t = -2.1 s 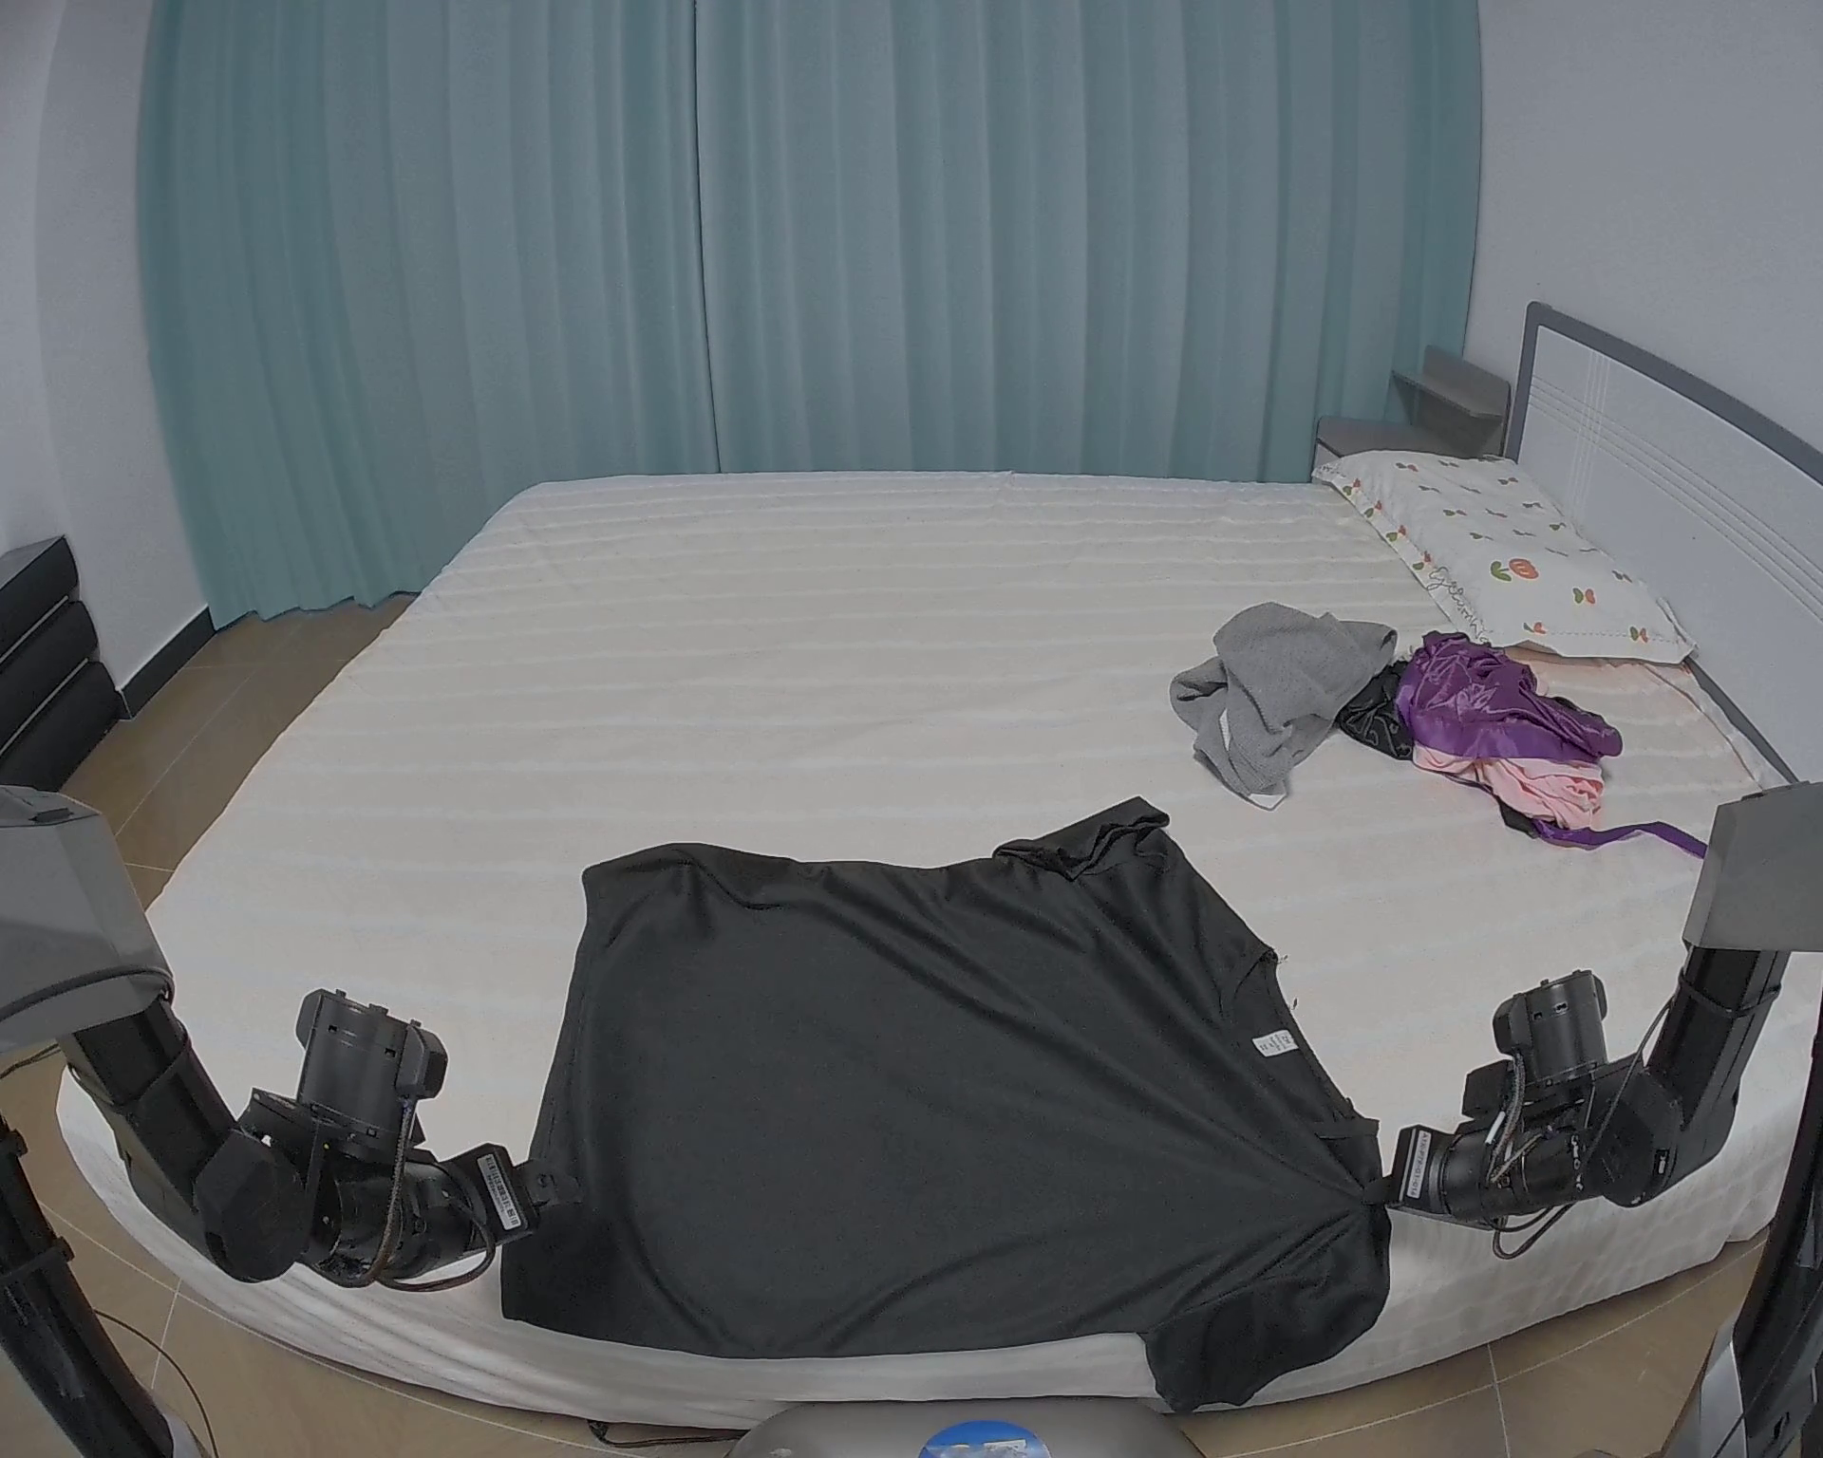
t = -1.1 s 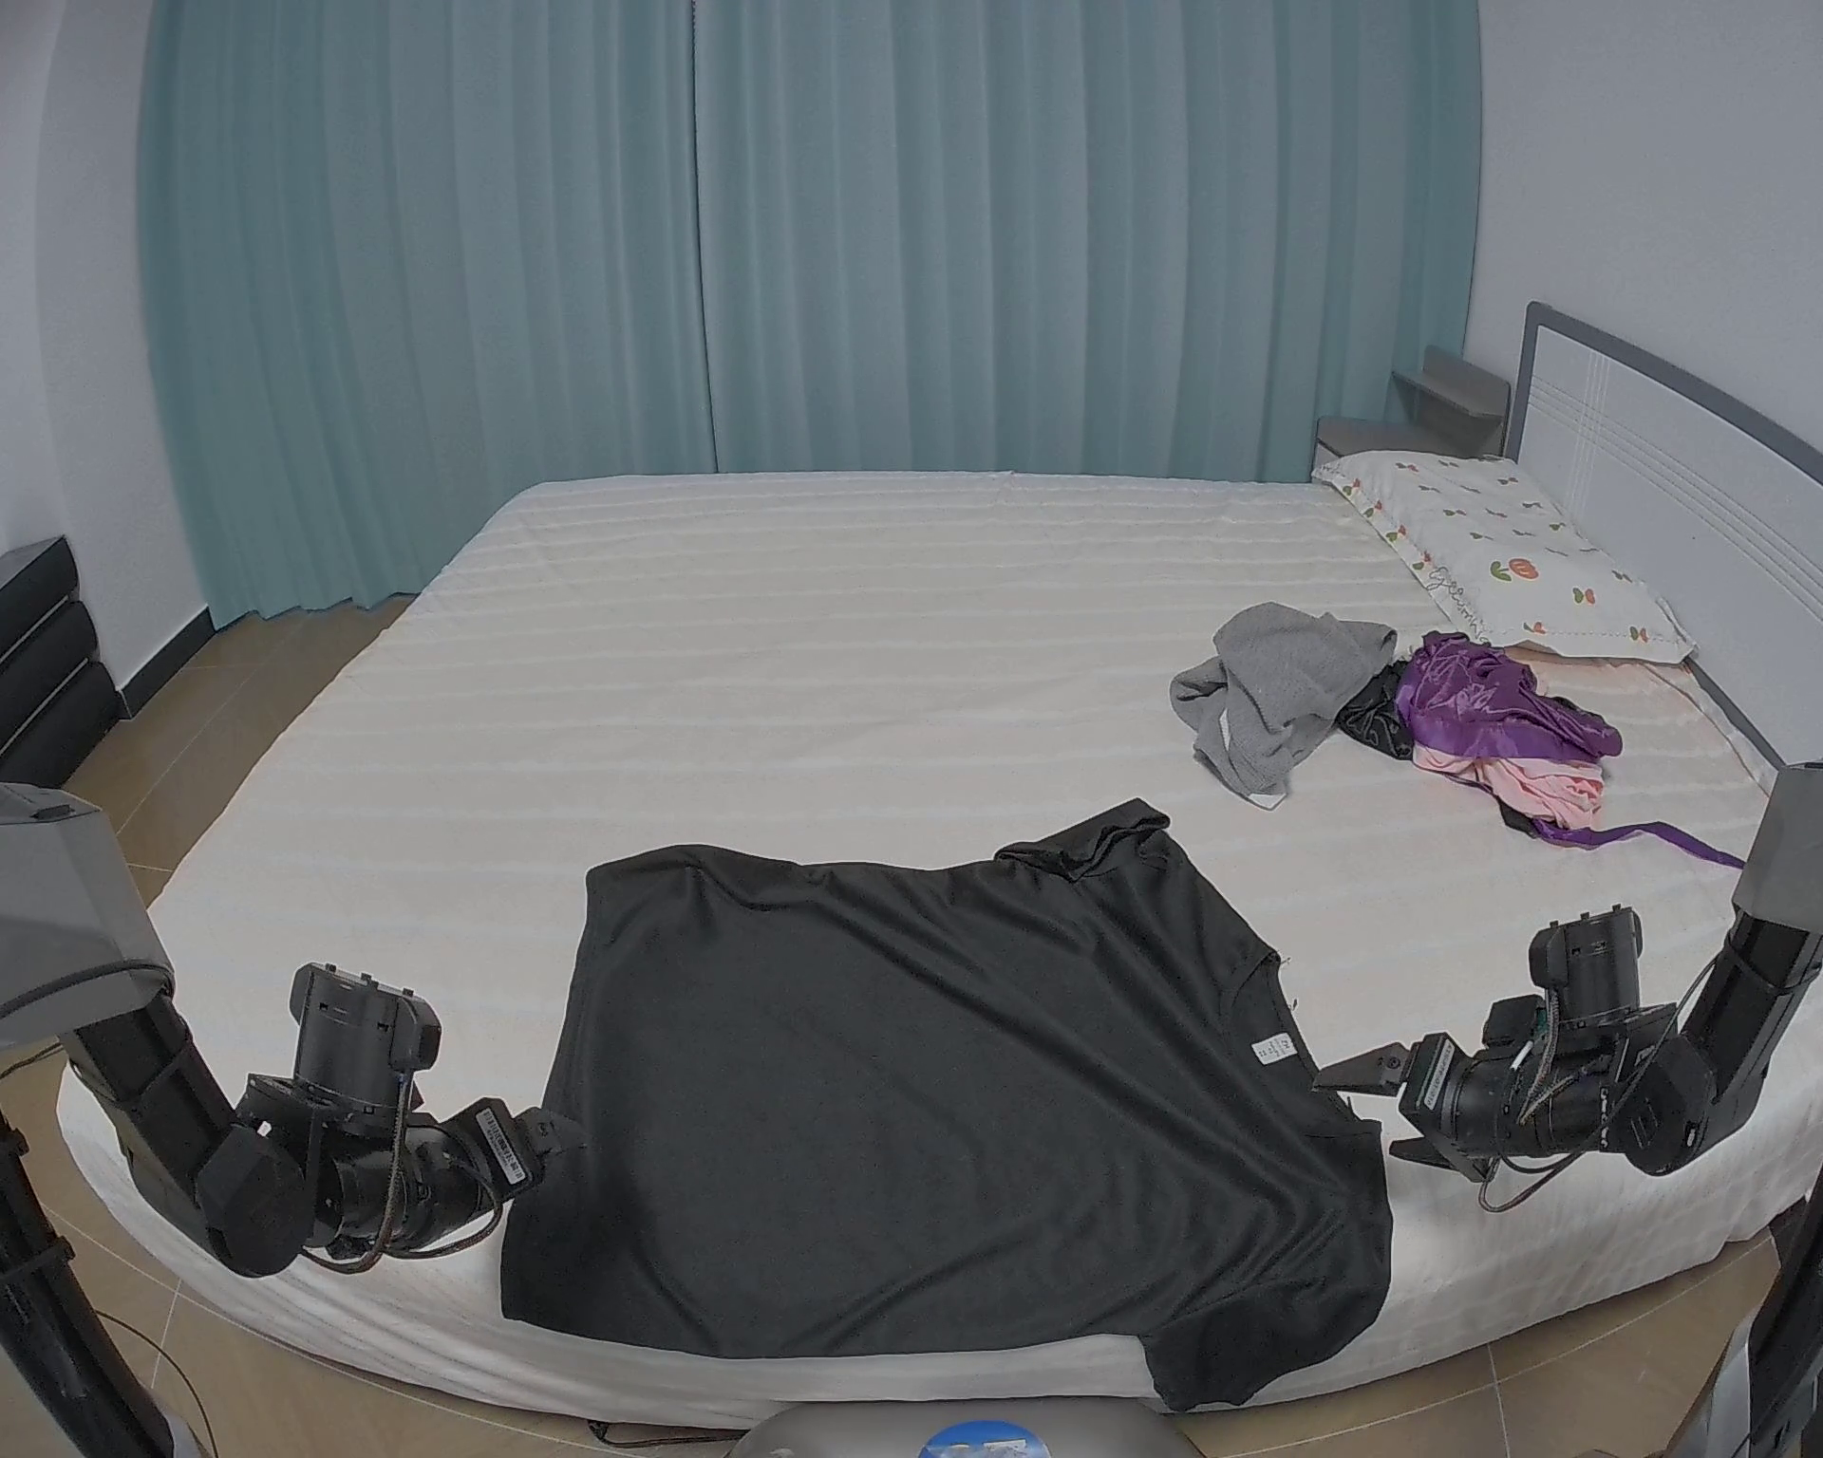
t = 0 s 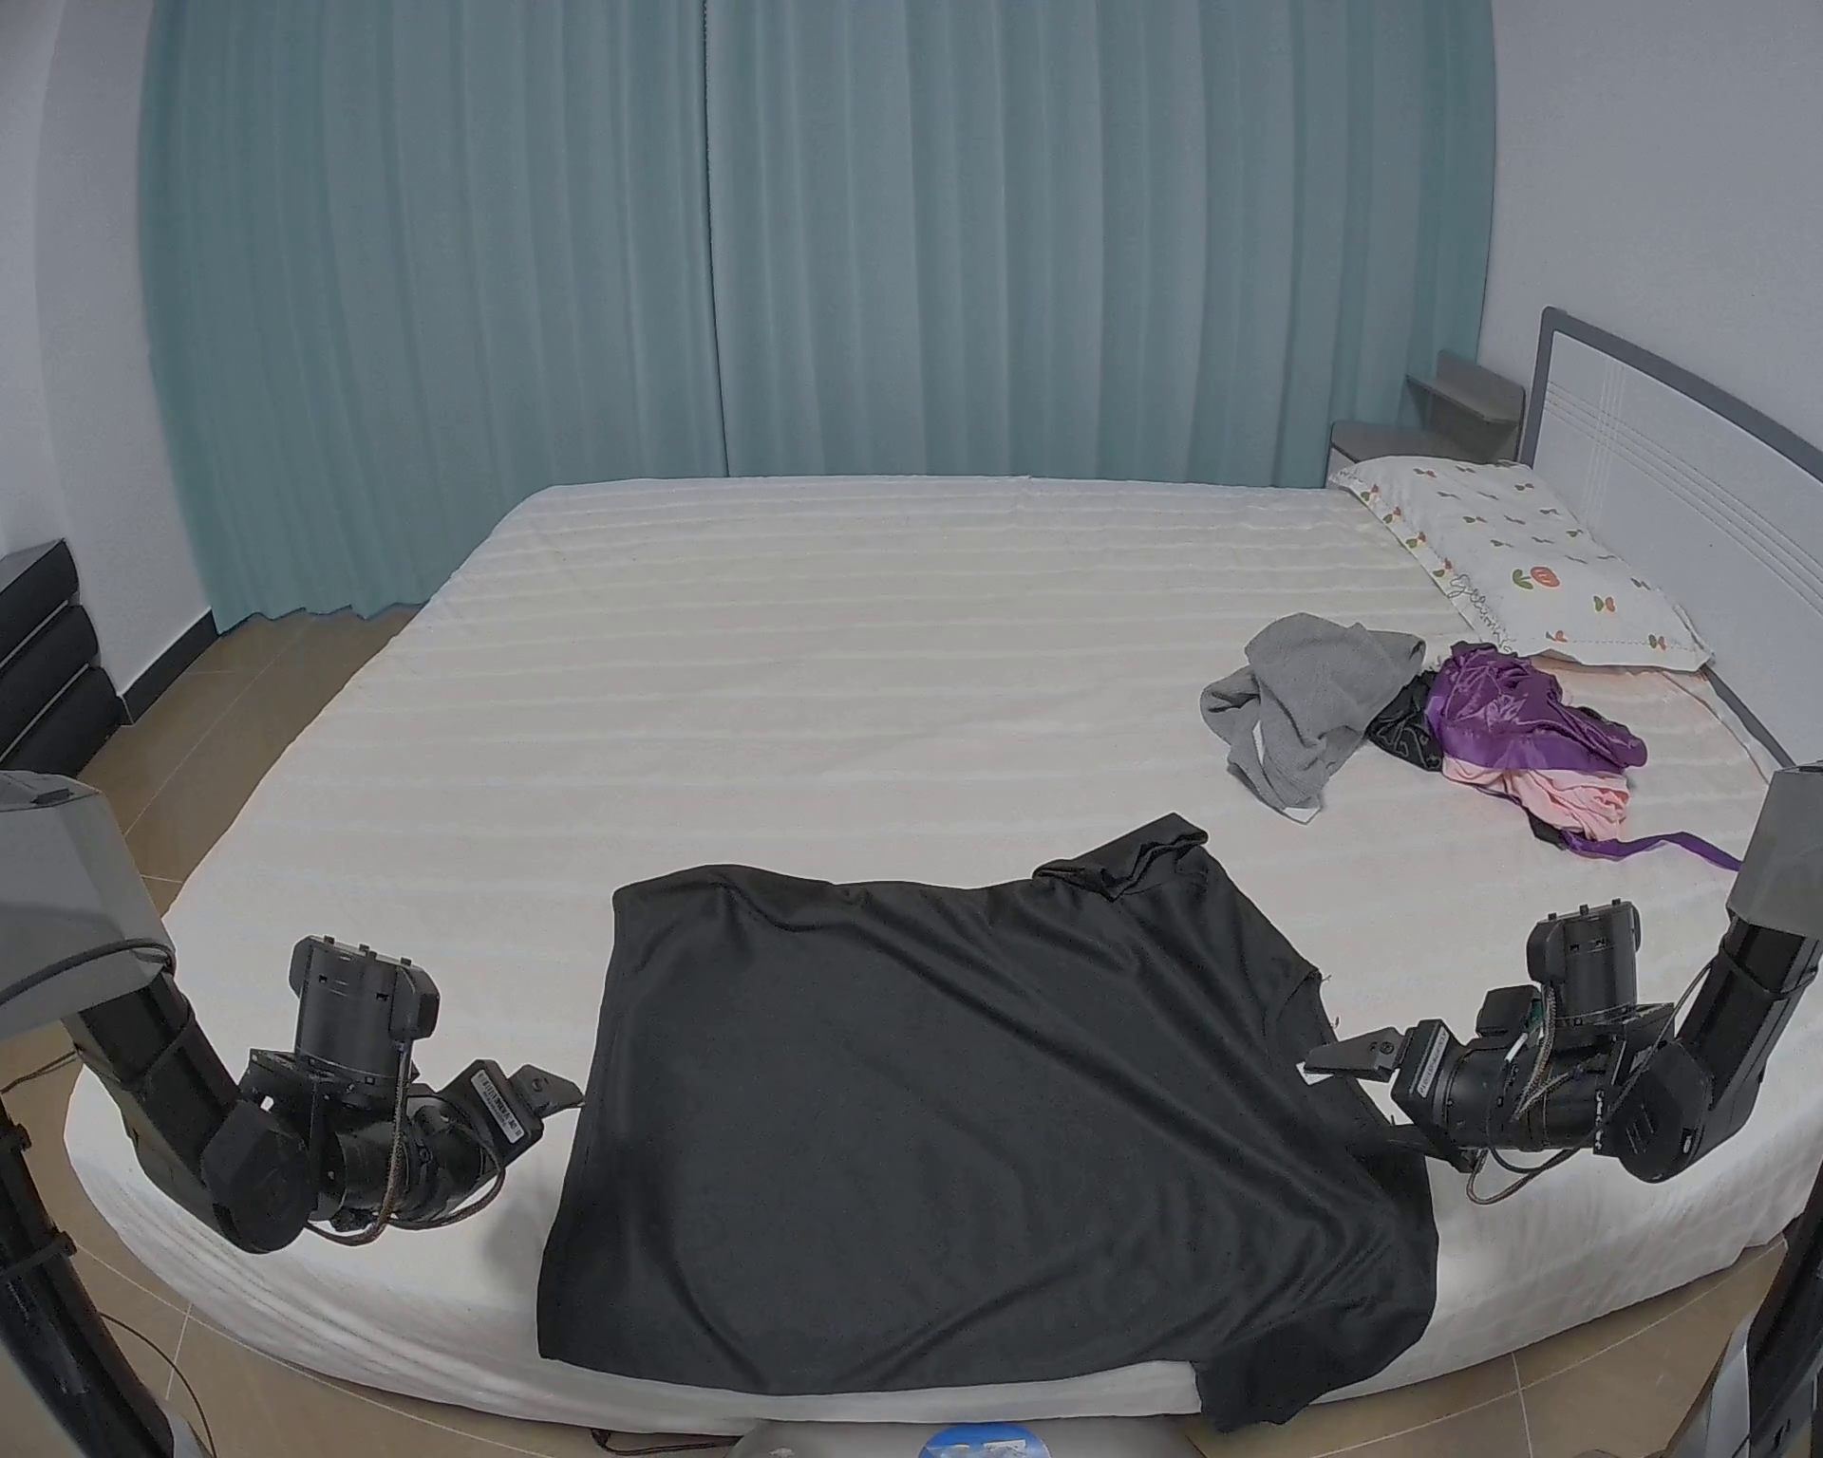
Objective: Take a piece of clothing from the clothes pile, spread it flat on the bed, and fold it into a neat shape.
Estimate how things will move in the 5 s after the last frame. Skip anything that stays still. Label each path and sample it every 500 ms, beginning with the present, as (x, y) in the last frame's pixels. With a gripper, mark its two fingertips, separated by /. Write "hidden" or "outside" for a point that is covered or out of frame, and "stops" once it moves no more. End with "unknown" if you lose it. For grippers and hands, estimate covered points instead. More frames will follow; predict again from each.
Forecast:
black T-shirt: (983, 1131) (986, 1165) (986, 1165) (983, 1163) (977, 1160) (971, 1156) (967, 1153) (963, 1151) (963, 1133) (966, 1089) (966, 1096)
robot's left gripper: (477, 1175)/(574, 1098) (521, 1070)/(607, 985) (571, 924)/(653, 851) (588, 937)/(664, 868) (621, 910)/(625, 906) (577, 863)/(580, 858) (551, 851)/(554, 846) (547, 855)/(550, 850) (545, 850)/(549, 845) (538, 813)/(541, 808) (547, 828)/(550, 823)
robot's right gripper: (1312, 1064)/(1382, 1133) (1312, 1065)/(1381, 1134) (1299, 1079)/(1371, 1146) (1286, 1077)/(1356, 1149) (1271, 1001)/(1335, 1082) (1213, 862)/(1286, 935) (1188, 828)/(1266, 881) (1205, 879)/(1231, 895) (1239, 833)/(1243, 836) (1283, 724)/(1287, 728) (1266, 744)/(1270, 747)

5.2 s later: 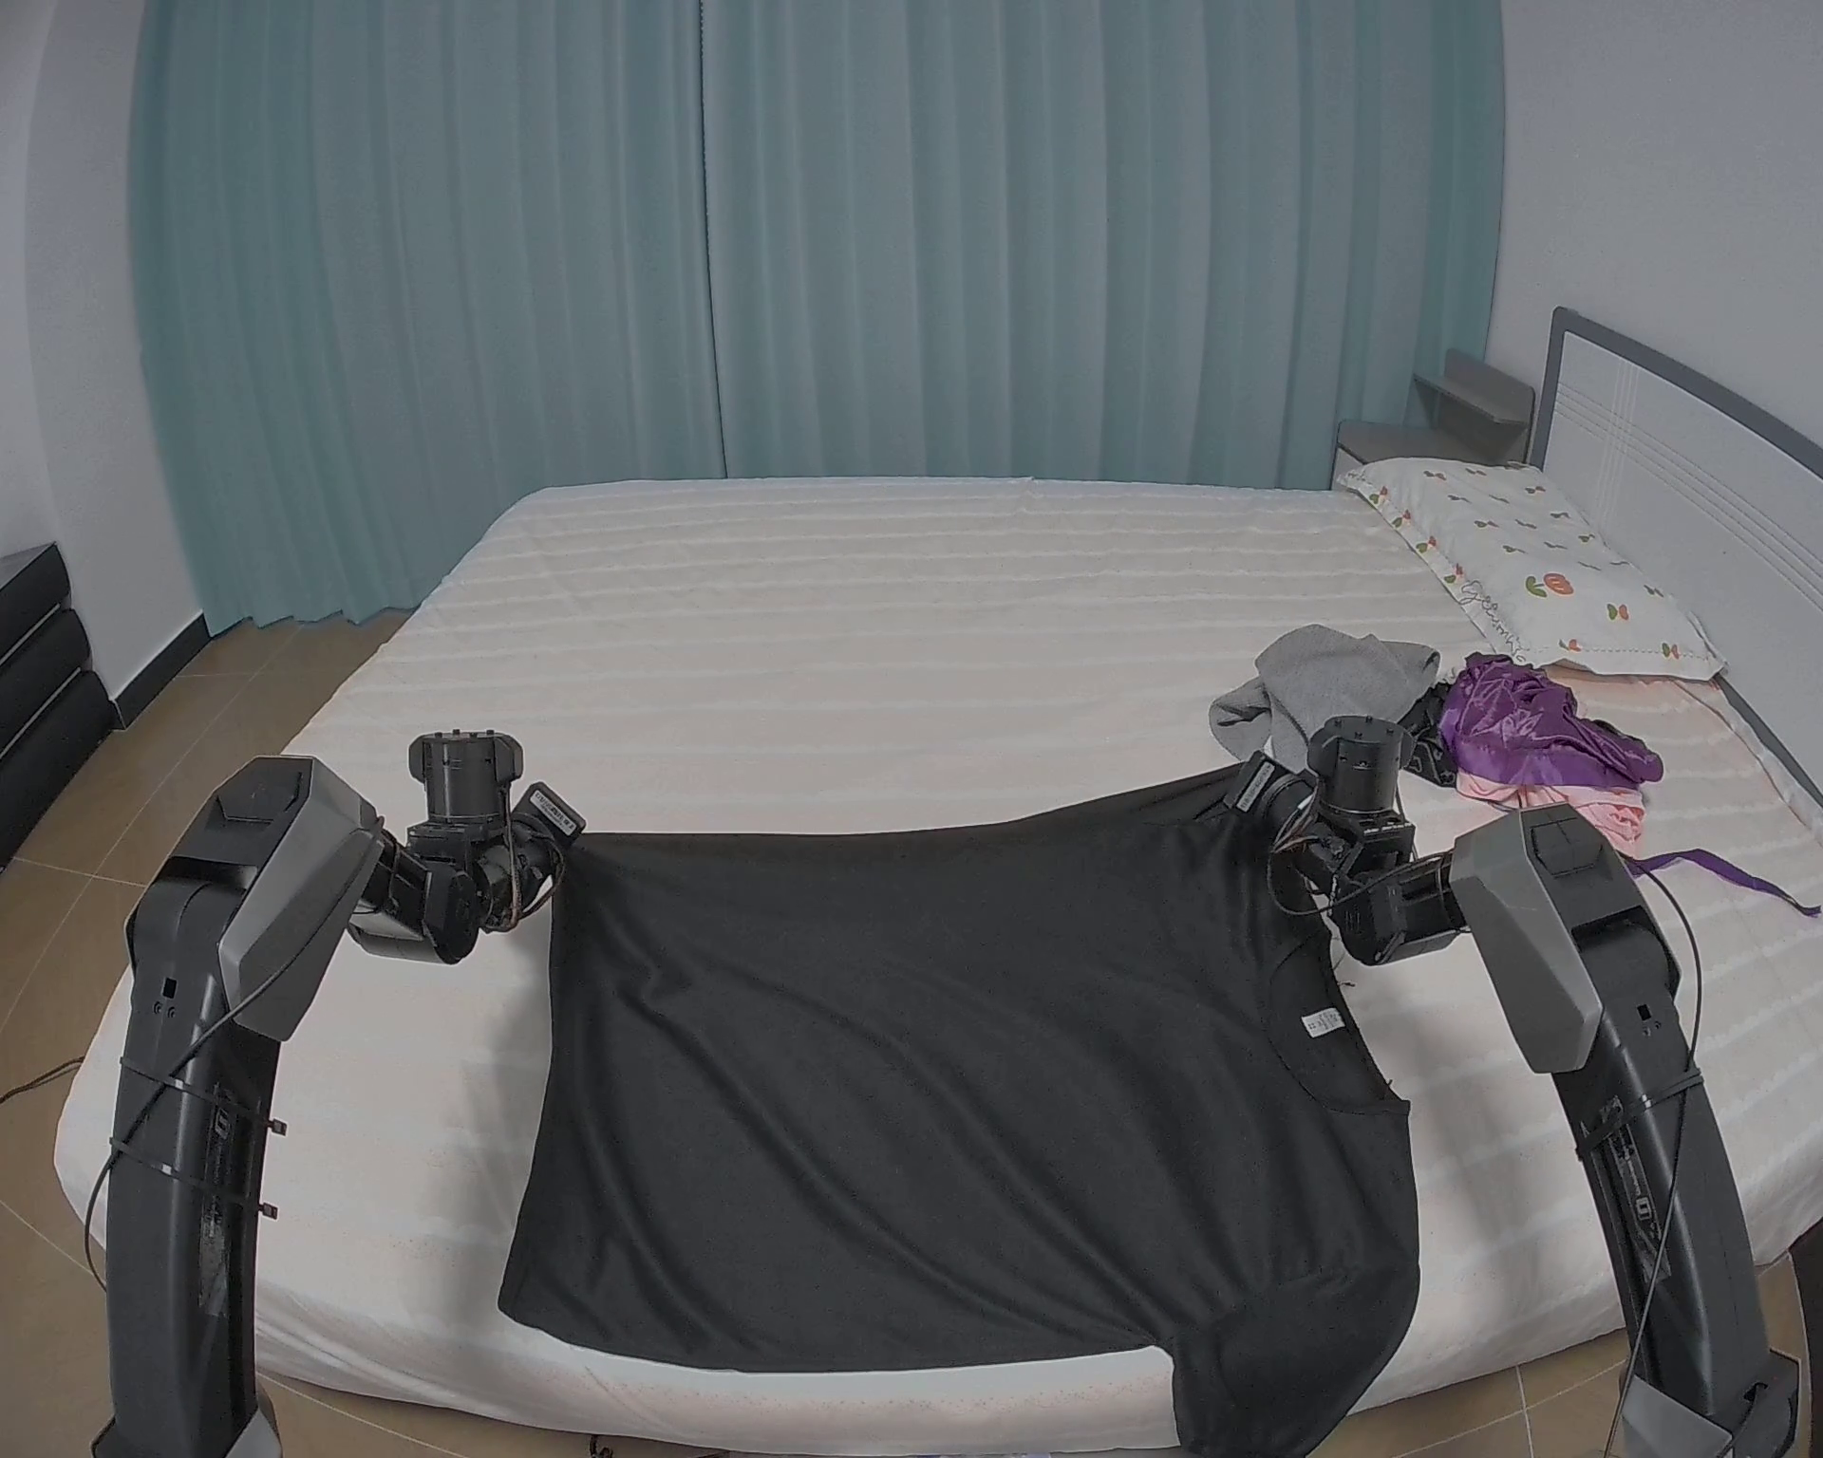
black T-shirt: (966, 1099) (966, 1110) (966, 1113) (966, 1105) (967, 1083) (968, 1061) (949, 1061) (929, 1065) stops
robot's left gripper: (553, 840)/(557, 835) (547, 869)/(577, 830) (525, 900)/(584, 815) (502, 951)/(564, 857) (484, 1141)/(553, 1044) (487, 1182)/(555, 1090) (473, 1216)/(553, 1134) (458, 1257)/(552, 1193) (475, 1235)/(535, 1196) (466, 1264)/(471, 1261) (449, 1262)/(455, 1260)
robot's right gripper: (1252, 774)/(1256, 777) (1237, 811)/(1259, 824) (1232, 787)/(1307, 840) (1273, 865)/(1347, 928) (1333, 1018)/(1396, 1090) (1345, 1094)/(1401, 1171) (1344, 1102)/(1401, 1179) (1343, 1105)/(1400, 1181) (1342, 1107)/(1400, 1183) (1344, 1104)/(1402, 1181) (1338, 1132)/(1403, 1199)

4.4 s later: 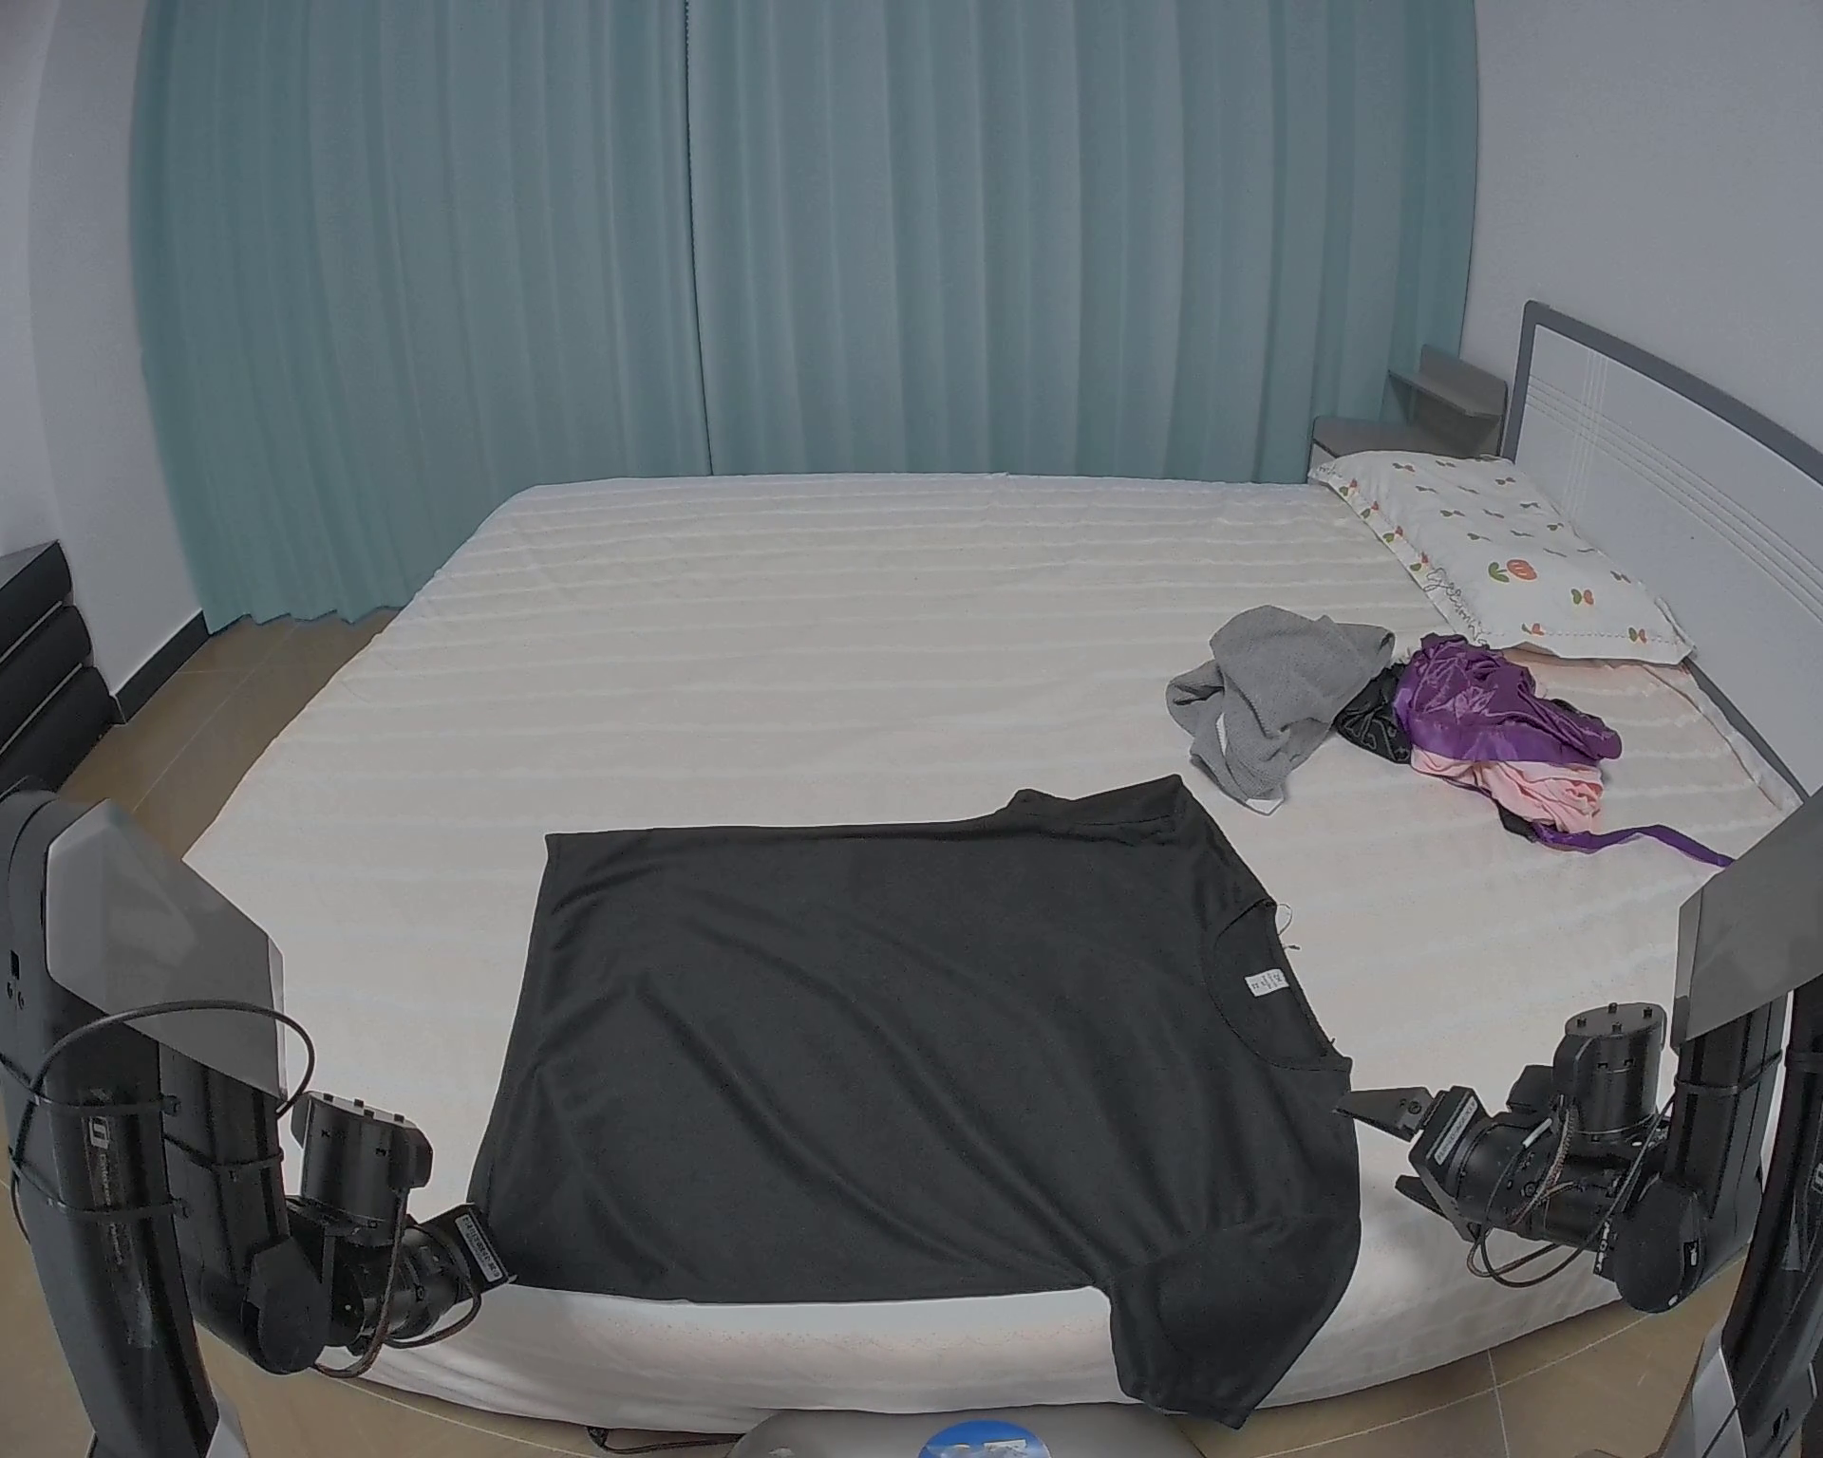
robot's left gripper: (474, 1260)/(480, 1258) (450, 1262)/(456, 1260) (441, 1259)/(447, 1257) (447, 1263)/(453, 1261) (449, 1264)/(455, 1262) (447, 1264)/(453, 1262) (447, 1264)/(453, 1263) (448, 1267)/(453, 1265) (446, 1257)/(451, 1255) (434, 1272)/(440, 1270) (424, 1283)/(484, 1265)
robot's right gripper: (1344, 1105)/(1401, 1182) (1342, 1120)/(1402, 1193) (1322, 1159)/(1396, 1211) (1334, 1200)/(1344, 1207) (1368, 1211)/(1372, 1214) (1326, 1193)/(1371, 1219) (1296, 1173)/(1360, 1207) (1358, 1203)/(1363, 1205) (1385, 1206)/(1389, 1208) (1377, 1213)/(1381, 1215) (1343, 1208)/(1387, 1229)

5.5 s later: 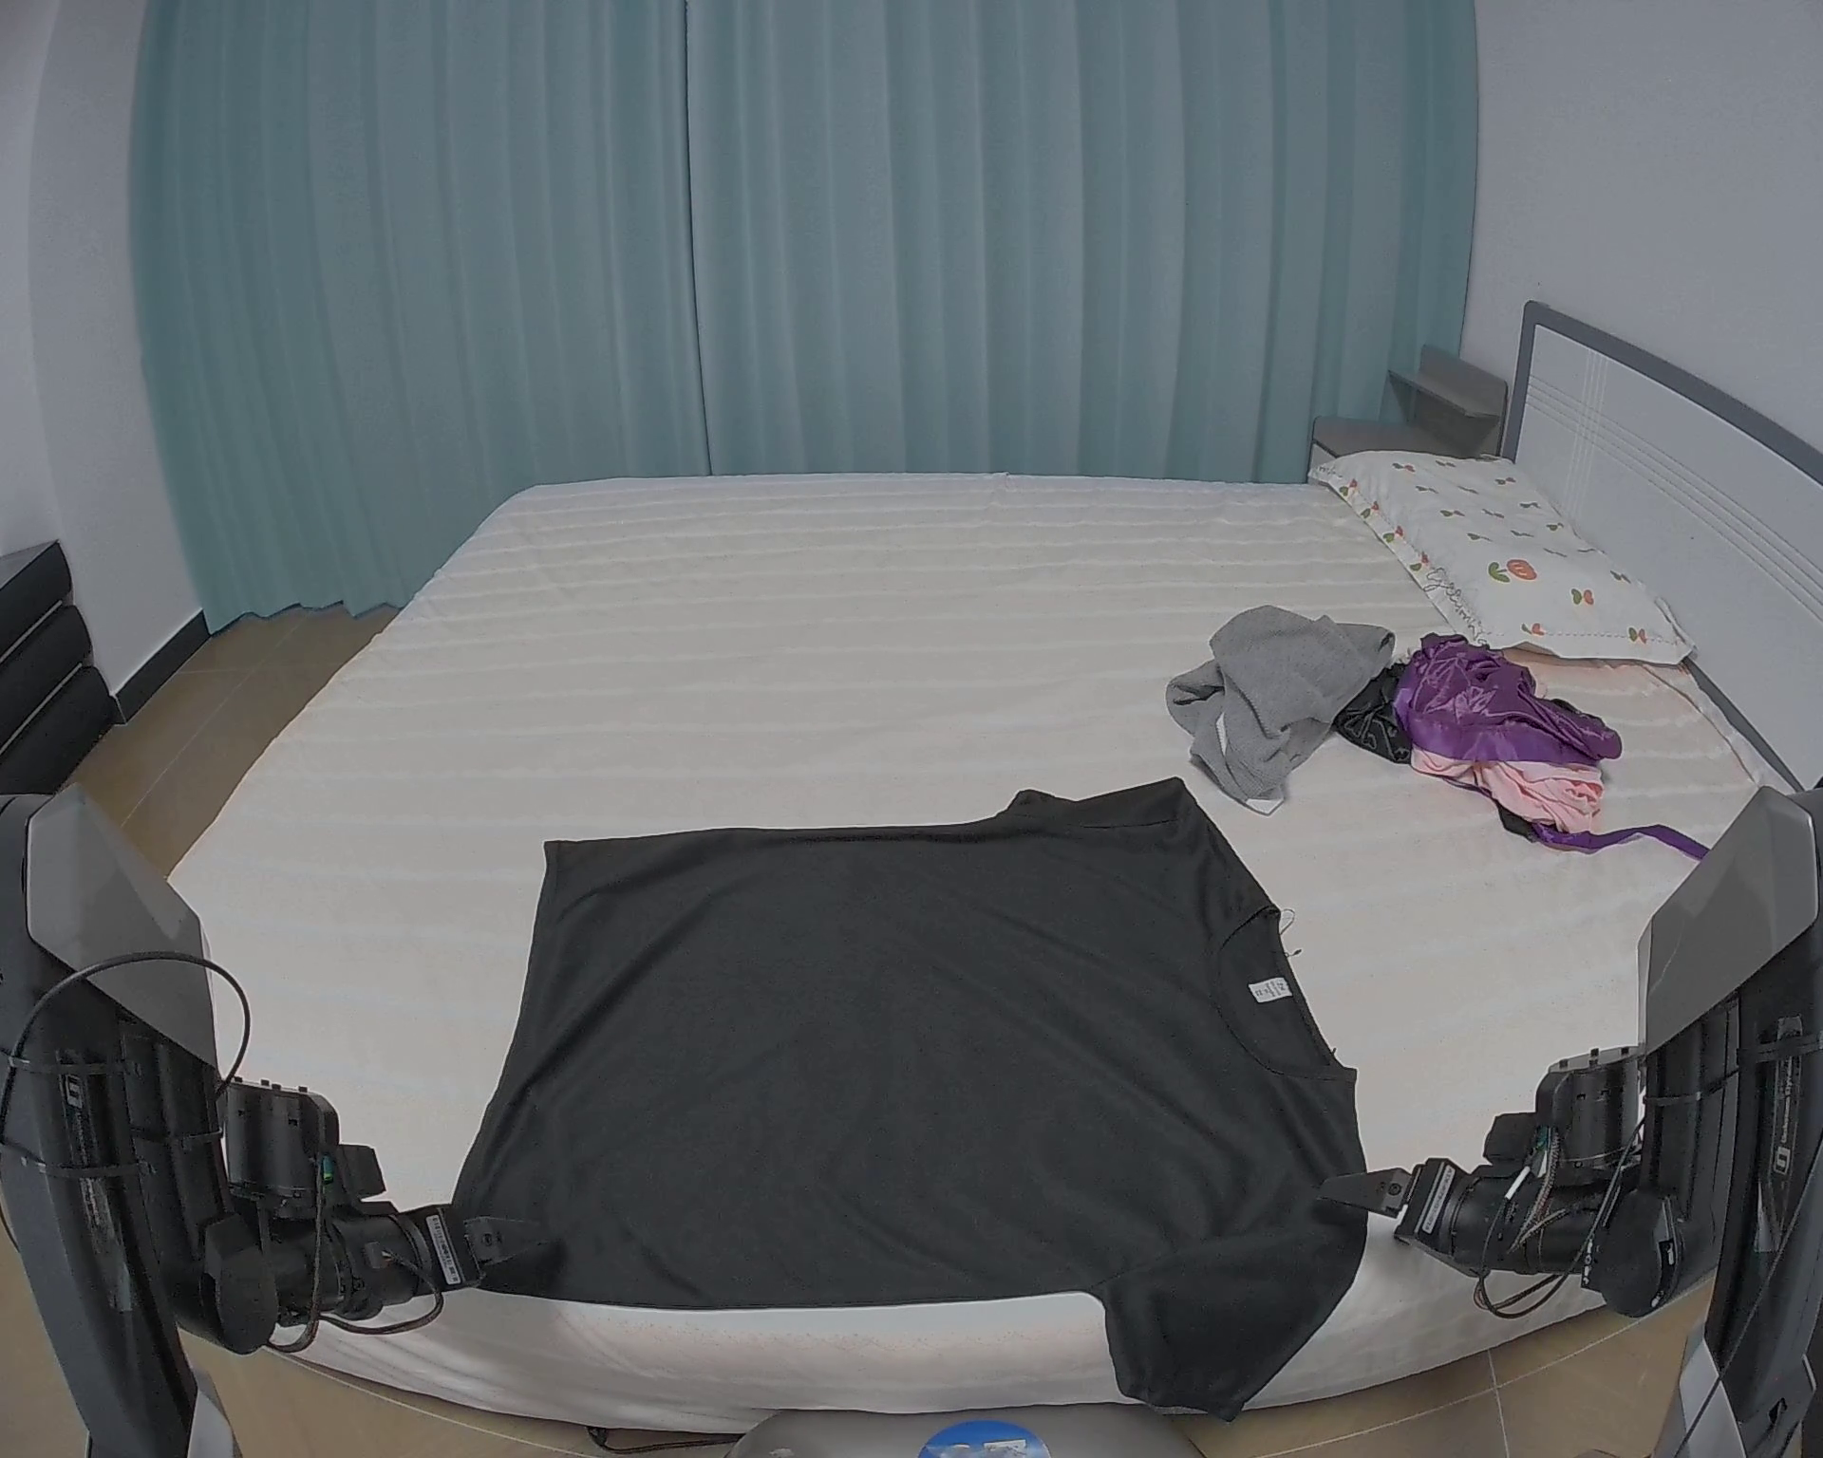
robot's left gripper: (440, 1258)/(539, 1236) (454, 1264)/(558, 1260) (494, 1267)/(500, 1267) stops
robot's right gripper: (1329, 1191)/(1401, 1235) (1328, 1186)/(1400, 1230) (1326, 1186)/(1399, 1228) (1303, 1148)/(1376, 1188) (1328, 1148)/(1332, 1150) (1336, 1065)/(1340, 1067) (1298, 1035)/(1340, 1056) (1282, 1129)/(1359, 1159) (1253, 1219)/(1336, 1238) (1240, 1206)/(1309, 1222) (1298, 1224)/(1302, 1225)

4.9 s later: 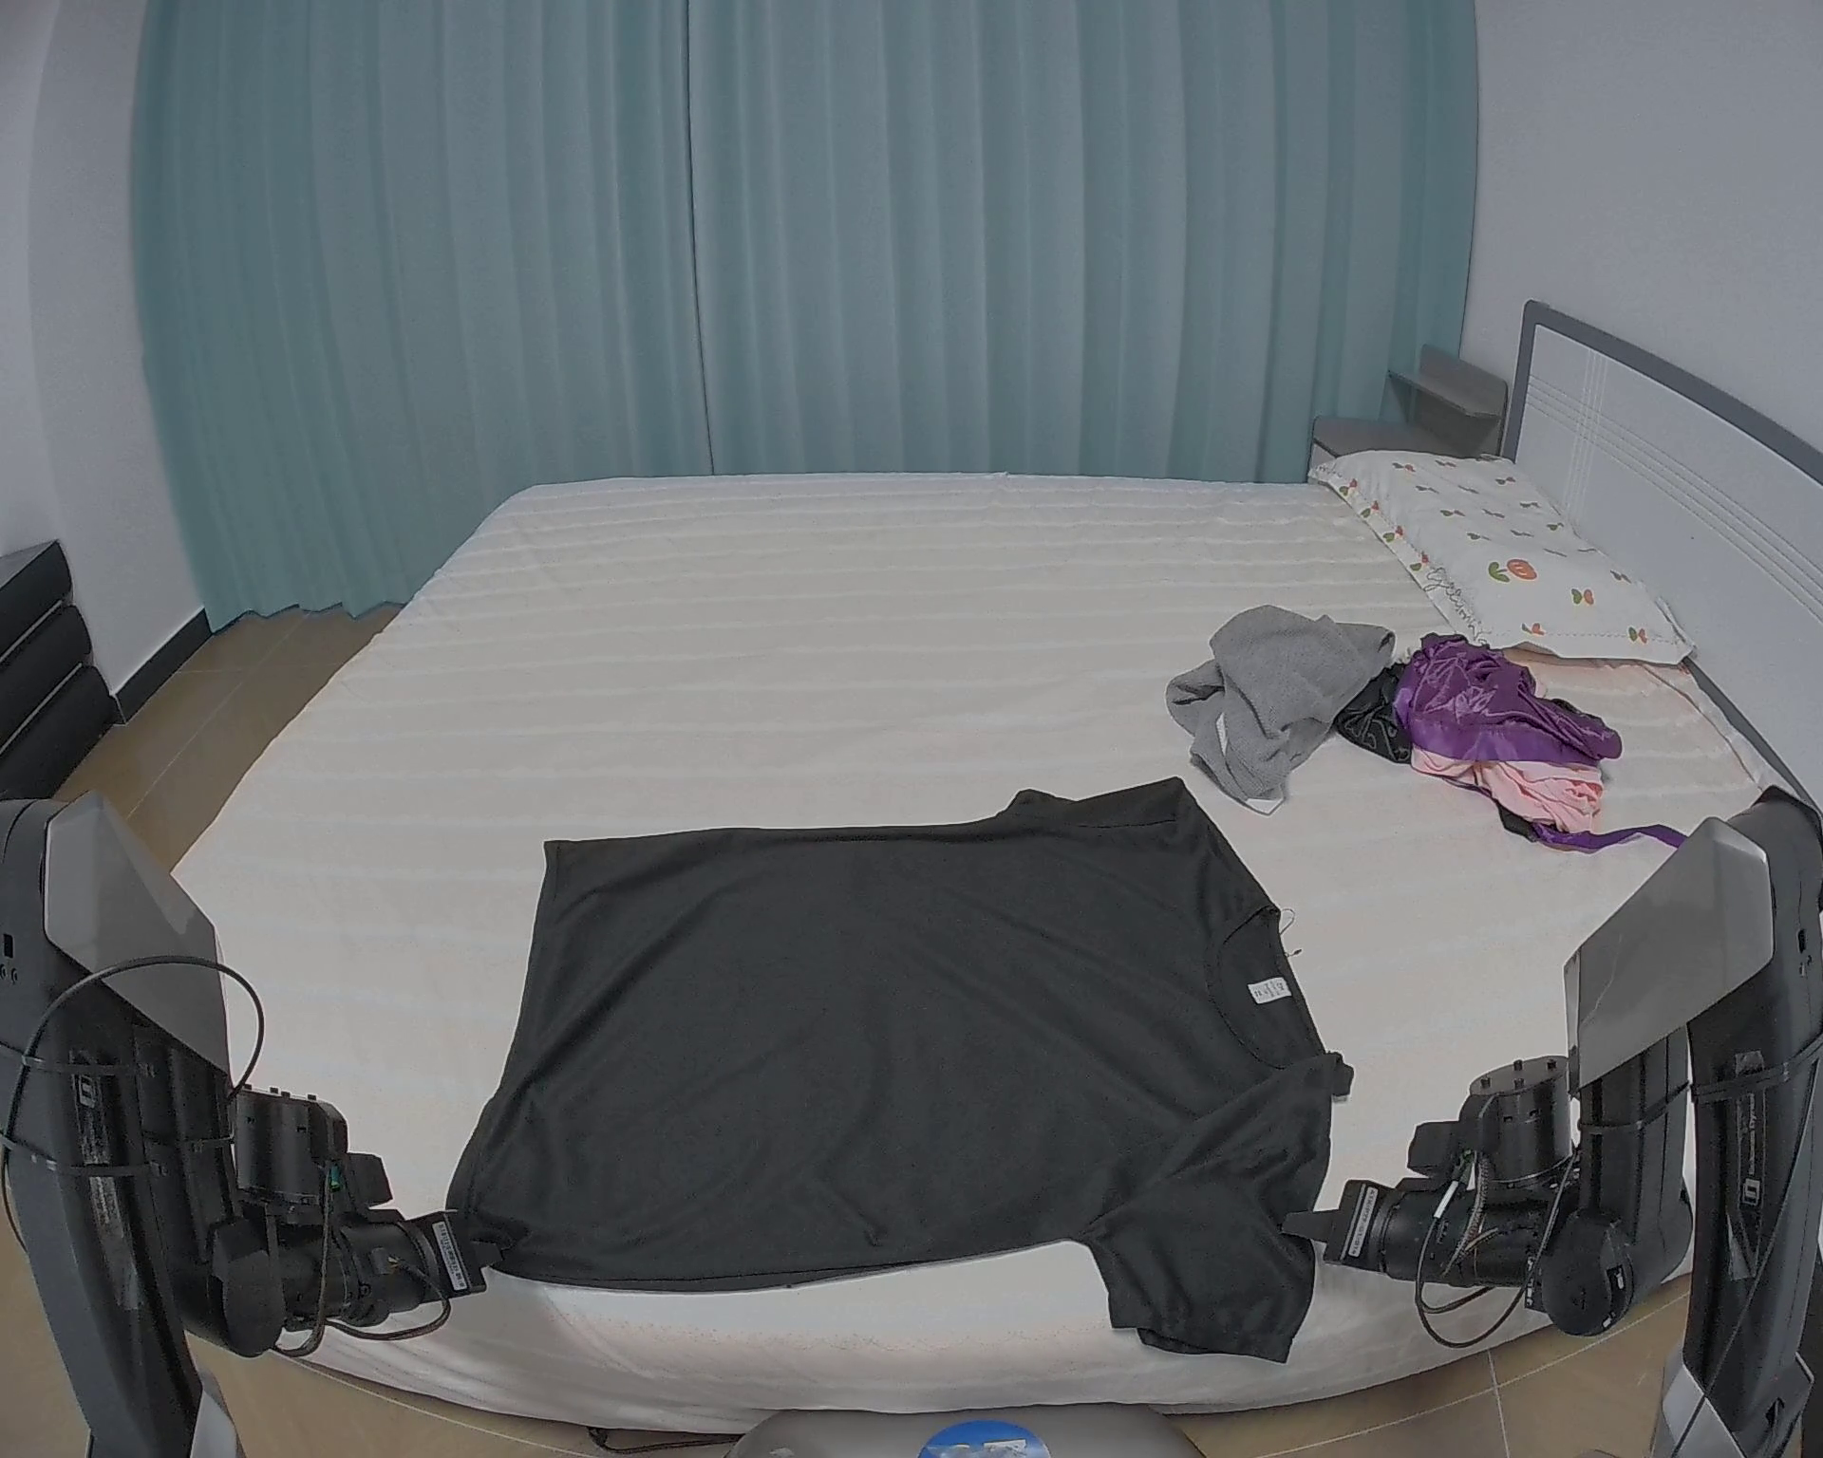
black T-shirt: (909, 1054) (917, 1059) (917, 1068) (916, 1083) (914, 1113) (914, 1136) (914, 1168) (914, 1176) (918, 1138) (920, 1107) (920, 1104)
robot's left gripper: (489, 1257)/(494, 1256) (486, 1252)/(492, 1251) (470, 1259)/(476, 1257) (455, 1285)/(461, 1284) (435, 1316)/(442, 1317) (425, 1336)/(432, 1337) (413, 1365)/(420, 1366) (400, 1367)/(407, 1369) (399, 1252)/(405, 1251) (414, 1210)/(421, 1209) (418, 1186)/(424, 1185)
robot's right gripper: (1290, 1224)/(1295, 1225) (1344, 1209)/(1348, 1211) (1358, 1259)/(1363, 1260) (1384, 1293)/(1389, 1294) (1401, 1318)/(1406, 1318) (1416, 1338)/(1422, 1337) (1435, 1364)/(1440, 1363) (1444, 1344)/(1449, 1342) (1431, 1209)/(1436, 1208) (1422, 1188)/(1427, 1188) (1419, 1174)/(1424, 1175)

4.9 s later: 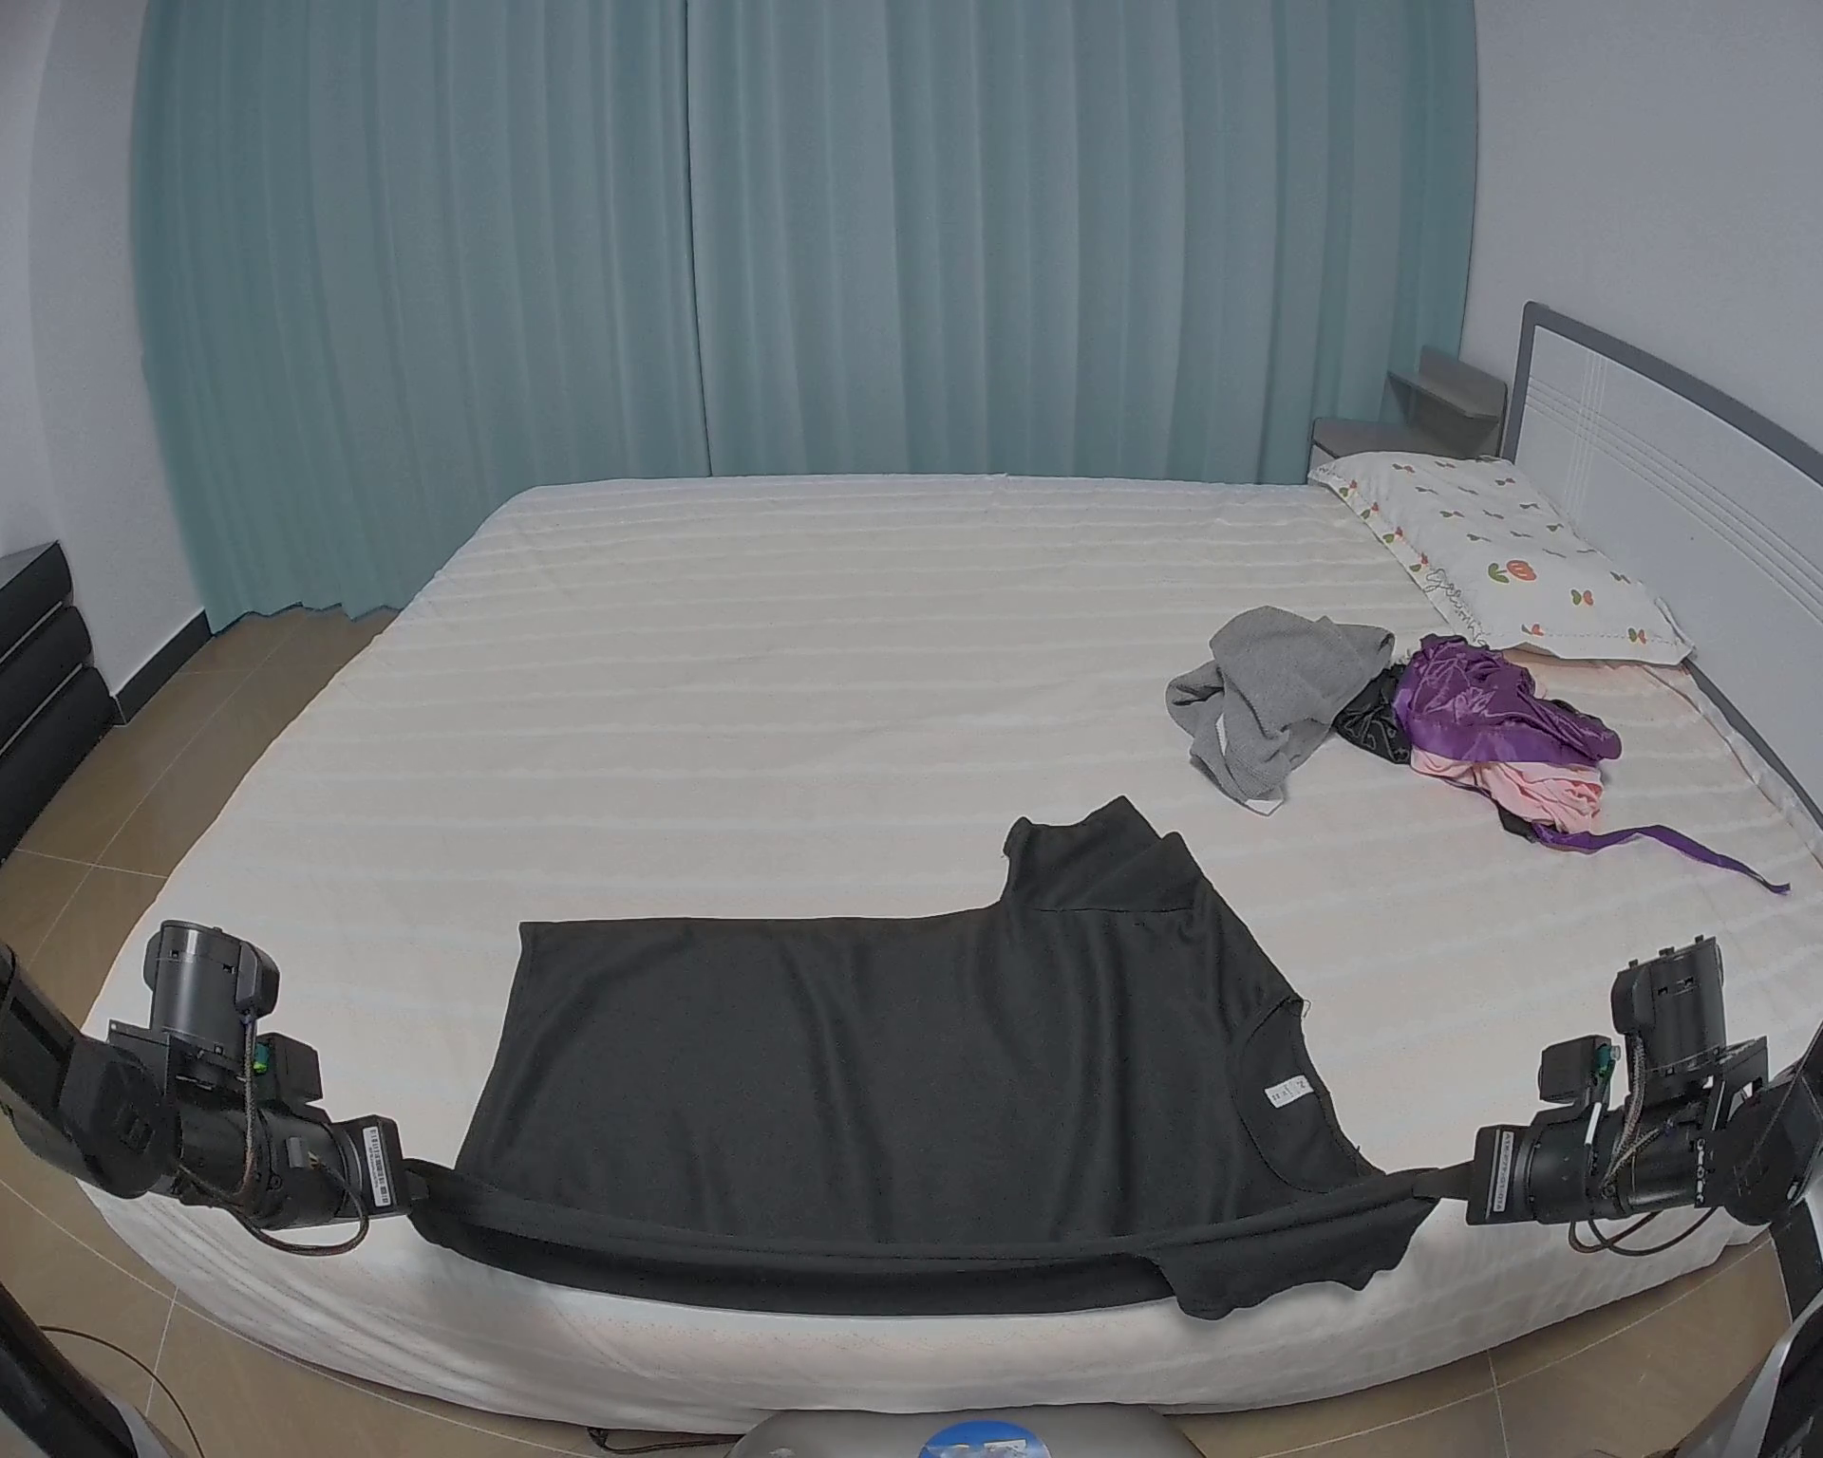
black T-shirt: (920, 1105) (920, 1100) (919, 1094) (916, 1091) (914, 1092) (914, 1098) (912, 1127) (903, 1158) (903, 1151) (901, 1125) (900, 1105)
robot's left gripper: (414, 1193)/(421, 1192) (435, 1164)/(442, 1163) (461, 1161)/(467, 1159) (486, 1144)/(493, 1142) (466, 1157)/(551, 1119) (445, 1168)/(536, 1100) (428, 1198)/(506, 1116) (425, 1206)/(502, 1123) (427, 1208)/(504, 1125) (426, 1188)/(503, 1104) (428, 1175)/(501, 1087)
robot's right gripper: (1423, 1185)/(1428, 1185) (1393, 1114)/(1399, 1115) (1368, 1097)/(1373, 1098) (1329, 1083)/(1334, 1084) (1280, 1089)/(1342, 1102) (1302, 1046)/(1385, 1097) (1330, 1036)/(1392, 1111) (1329, 1077)/(1392, 1149) (1325, 1081)/(1389, 1153) (1324, 1080)/(1387, 1151) (1312, 1092)/(1377, 1161)

